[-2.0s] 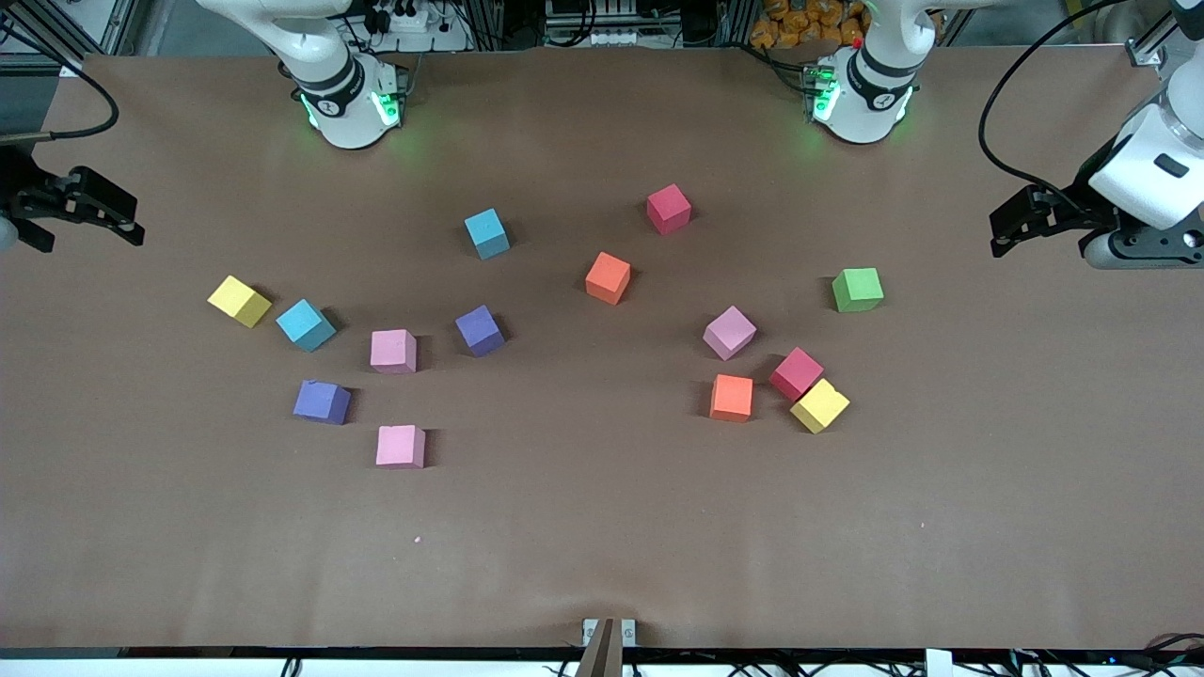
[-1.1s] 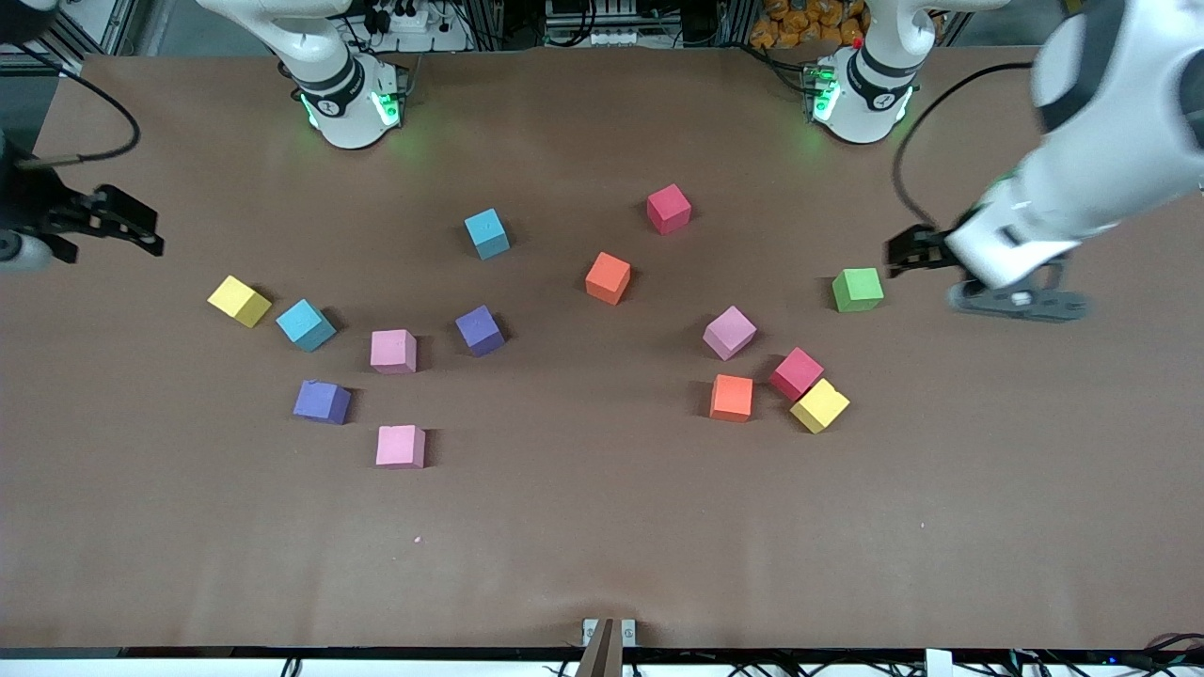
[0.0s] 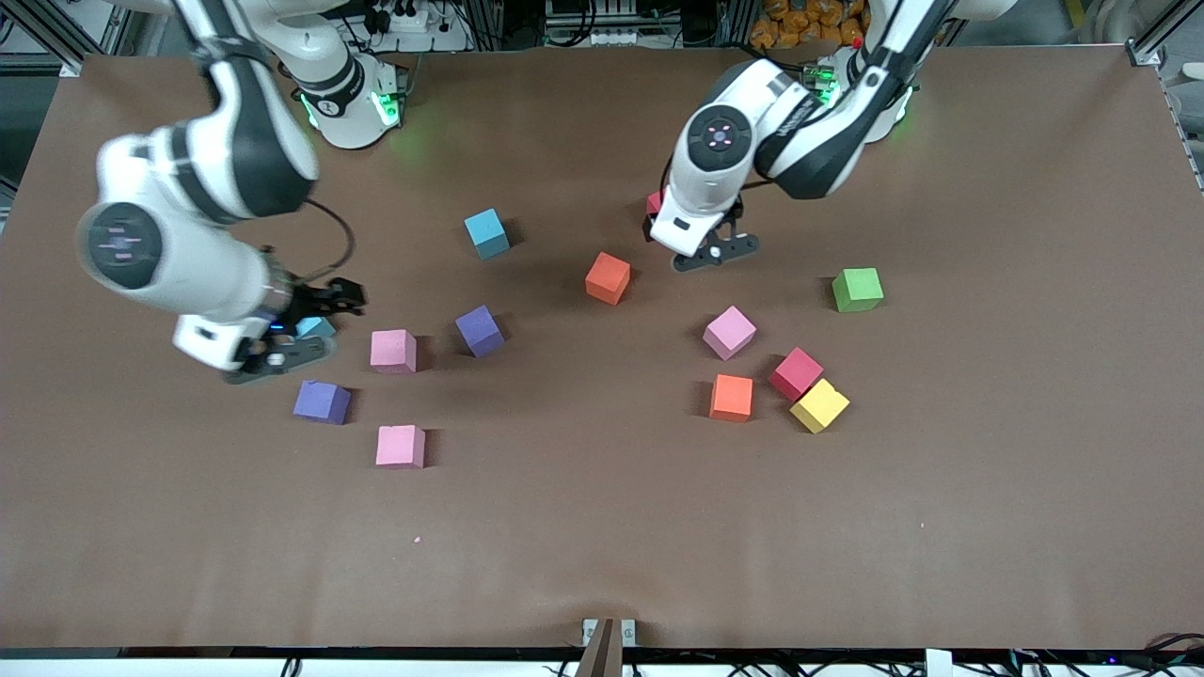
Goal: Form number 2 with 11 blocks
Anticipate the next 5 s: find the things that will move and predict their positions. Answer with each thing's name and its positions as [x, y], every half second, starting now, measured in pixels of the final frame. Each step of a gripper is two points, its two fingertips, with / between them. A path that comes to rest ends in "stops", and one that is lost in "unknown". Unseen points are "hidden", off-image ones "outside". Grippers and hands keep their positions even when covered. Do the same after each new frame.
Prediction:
crimson cube: [668, 209] [668, 209] [668, 209] [668, 209] [668, 209] [668, 209] [633, 207] [609, 198] [602, 205] stops
robot's left gripper: [663, 239]/[713, 225] [651, 220]/[694, 200] [657, 209]/[698, 189] [650, 216]/[690, 195] [650, 214]/[689, 193] [651, 214]/[677, 202] [608, 202]/[636, 195] [591, 190]/[619, 186] [589, 199]/[617, 196] [586, 201]/[617, 199] [588, 211]/[634, 204]
robot's right gripper: [303, 329]/[361, 310] [396, 324]/[445, 298] [431, 288]/[475, 262] [455, 266]/[494, 241] [468, 253]/[507, 228] [472, 247]/[510, 221] [467, 243]/[505, 219] [471, 241]/[498, 224] [460, 256]/[482, 238] [456, 263]/[473, 242] [452, 260]/[463, 235]

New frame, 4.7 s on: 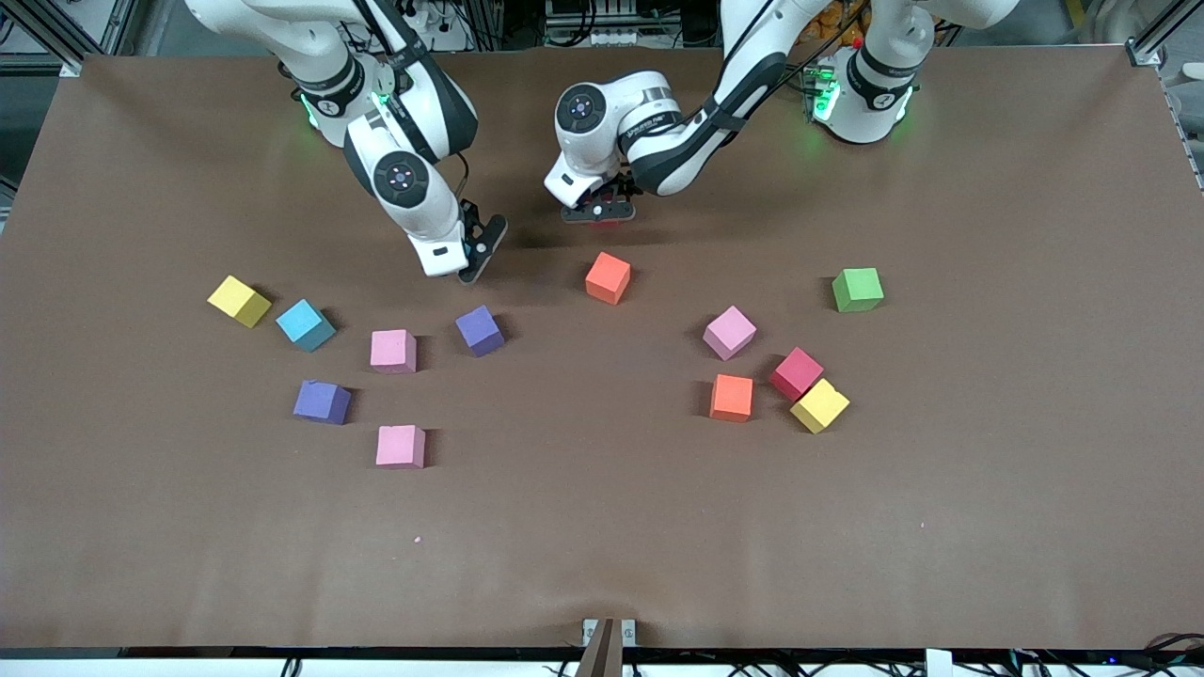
cyan cube: [467, 244] [493, 235] [519, 225] [543, 215] [559, 208] [569, 203] stops
robot's left gripper: [582, 200]/[624, 197] [601, 231]/[648, 221] [645, 293]/[687, 266] [657, 314]/[690, 276] [652, 320]/[678, 278] [626, 317]/[648, 274] [618, 310]/[638, 268] [613, 301]/[632, 260] [607, 291]/[626, 250] stops
robot's right gripper: [453, 263]/[467, 240] [463, 255]/[471, 230] [515, 229]/[518, 203] [542, 221]/[544, 195] [559, 214]/[562, 189] [567, 209]/[569, 184] [568, 213]/[570, 189] [569, 215]/[571, 189] [570, 221]/[572, 179] [563, 209]/[566, 167] [551, 199]/[553, 156]

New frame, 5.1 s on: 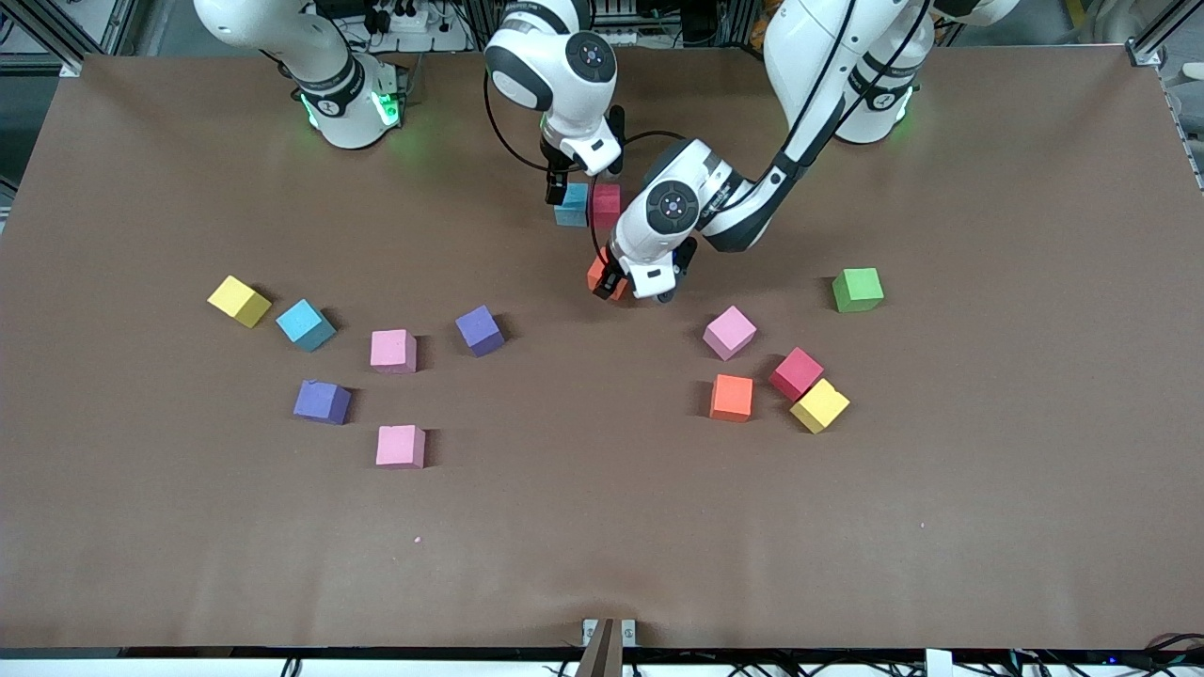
orange cube: [608, 276] [605, 276] [603, 276] [612, 275] [634, 272] [652, 251] [649, 230] [644, 212] stops
robot's left gripper: [600, 287]/[619, 250] [600, 280]/[613, 255] [594, 285]/[606, 260] [604, 284]/[617, 257] [631, 284]/[642, 256] [647, 264]/[651, 235] [650, 244]/[650, 216] [640, 223]/[640, 197] stops
robot's right gripper: [550, 198]/[552, 155] [540, 193]/[543, 150] [530, 188]/[533, 145] [525, 186]/[528, 144] [496, 222]/[509, 179] [450, 288]/[476, 245] [400, 352]/[438, 314] [422, 358]/[464, 328] [455, 348]/[495, 320] [461, 345]/[502, 318] [467, 342]/[507, 316]

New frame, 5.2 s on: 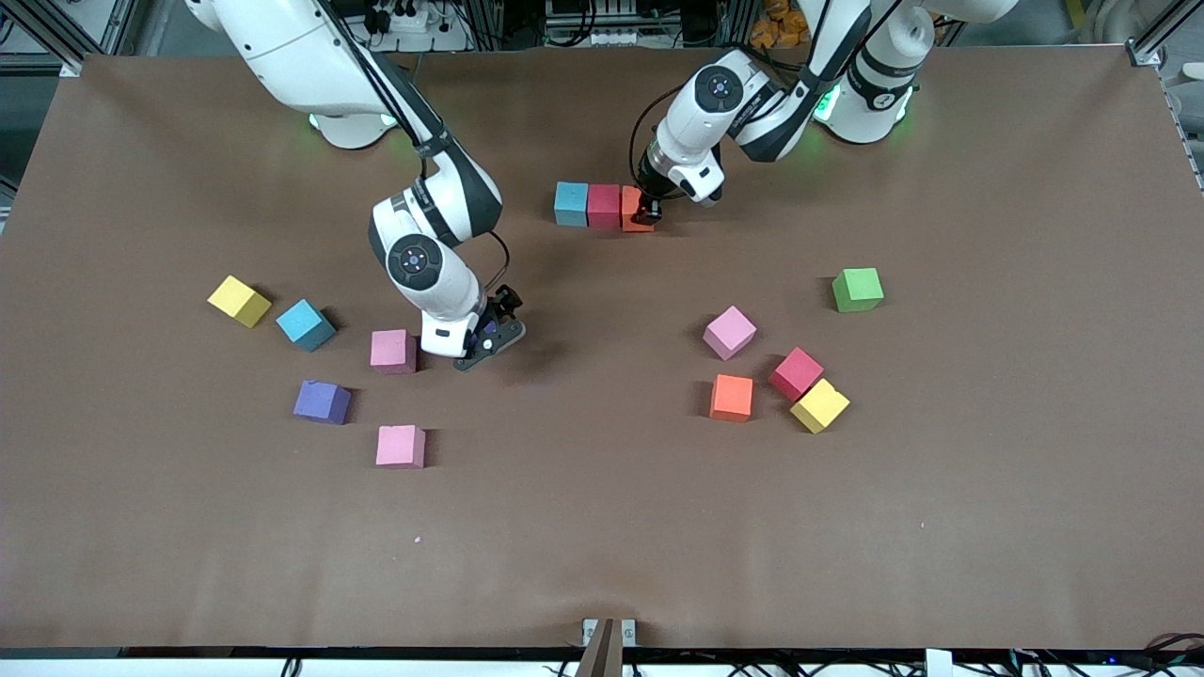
purple cube: [485, 331] [486, 331] [506, 326] [531, 313] [545, 301] [594, 271] [625, 249] [631, 241] stops
robot's left gripper: [635, 221]/[635, 195] [634, 219]/[633, 194] [632, 221]/[632, 192] [625, 227]/[626, 186] [633, 239]/[638, 196] [680, 320]/[695, 273] [702, 355]/[729, 314] [703, 347]/[735, 310] [716, 346]/[747, 309] [718, 347]/[745, 314] [715, 347]/[735, 324]
robot's right gripper: [469, 342]/[509, 316] [473, 340]/[503, 320] [497, 330]/[522, 316] [525, 315]/[552, 305] [543, 303]/[570, 297] [591, 265]/[618, 264] [612, 249]/[639, 249] [619, 241]/[645, 241] [613, 237]/[653, 238] [614, 241]/[659, 242] [592, 251]/[641, 252]

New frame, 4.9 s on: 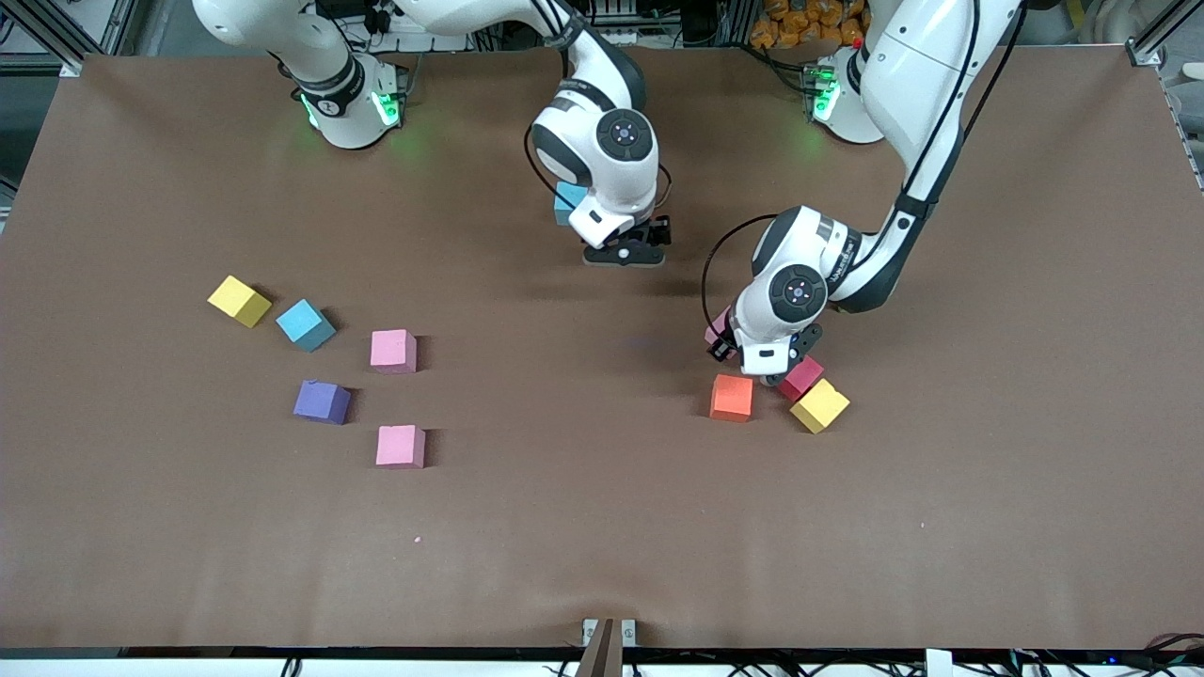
pink cube: [730, 333] [691, 321] [658, 300] [650, 290] [642, 280] [636, 272] stops
pink cube: [393, 352] [393, 352] [393, 352] [393, 352] [393, 352] [393, 352] [393, 352] [407, 348] [430, 341] [464, 326] [481, 320]
robot's left gripper: [718, 347]/[738, 324] [678, 329]/[702, 309] [642, 304]/[672, 293] [630, 288]/[661, 282] [620, 281]/[651, 277] [614, 274]/[644, 272] [613, 272]/[643, 272] [614, 270]/[644, 271] [614, 270]/[645, 272] [615, 271]/[650, 272] [614, 273]/[660, 273]
robot's right gripper: [602, 247]/[650, 248] [536, 299]/[587, 300] [452, 350]/[503, 349] [382, 363]/[434, 359] [365, 363]/[415, 356] [368, 359]/[416, 352] [373, 356]/[415, 350] [383, 353]/[412, 344] [420, 341]/[445, 323] [458, 332]/[476, 308] [459, 335]/[471, 308]

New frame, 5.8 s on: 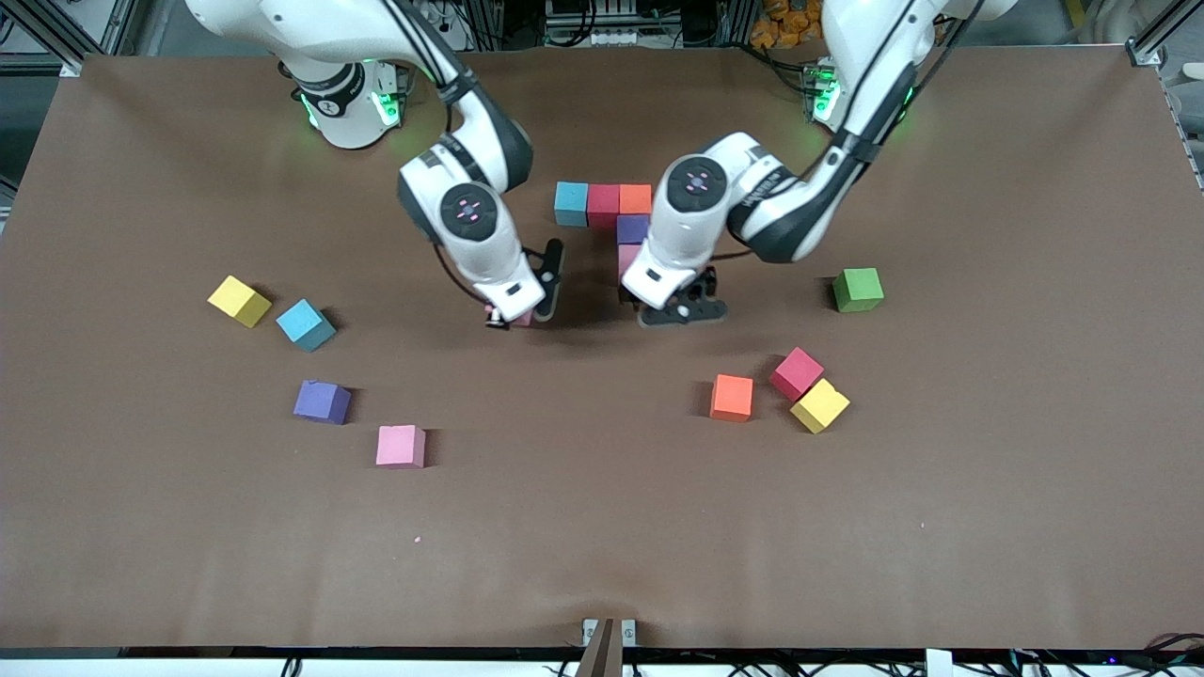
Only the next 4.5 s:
pink cube: [510, 310] [552, 291] [577, 280] [587, 274] [593, 270] stops
robot's left gripper: [637, 308]/[687, 302] [688, 353]/[742, 353] [711, 368]/[763, 380] [714, 376]/[765, 387] [709, 383]/[759, 391] [710, 387]/[756, 395] [712, 391]/[743, 397] [716, 400]/[745, 406] [708, 389]/[739, 393] [688, 375]/[719, 374]
robot's right gripper: [510, 318]/[515, 289] [557, 302]/[557, 274] [580, 292]/[578, 265] [589, 286]/[588, 259] [594, 284]/[592, 258] [596, 286]/[595, 259] [597, 286]/[596, 260] [598, 288]/[597, 252] [590, 299]/[591, 255] [541, 321]/[551, 273]

